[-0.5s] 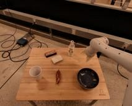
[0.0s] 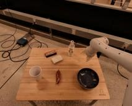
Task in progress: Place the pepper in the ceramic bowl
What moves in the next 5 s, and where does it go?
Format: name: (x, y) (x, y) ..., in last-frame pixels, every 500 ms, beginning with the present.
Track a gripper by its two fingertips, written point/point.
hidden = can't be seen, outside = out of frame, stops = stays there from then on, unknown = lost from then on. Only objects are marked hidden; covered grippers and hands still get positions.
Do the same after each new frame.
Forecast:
robot's right gripper: (86, 62)/(81, 54) (86, 62)/(81, 54) (86, 63)/(81, 54) (86, 63)/(81, 54) (84, 66)/(76, 58) (78, 70)/(69, 65) (73, 72)/(63, 70) (68, 76)/(57, 75) (66, 77)/(55, 76) (65, 79)/(54, 80) (63, 79)/(53, 82)

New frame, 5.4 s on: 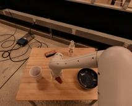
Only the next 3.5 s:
red chili pepper: (57, 78) (60, 74) (64, 70) (70, 66) (79, 64) (86, 64) (87, 69) (88, 71)
robot's right gripper: (61, 78)/(51, 82) (59, 78)/(55, 79) (60, 74)/(59, 74) (70, 67)/(69, 67) (80, 65)/(79, 64) (85, 67)/(84, 67) (87, 70)/(86, 70) (91, 75)/(83, 71)

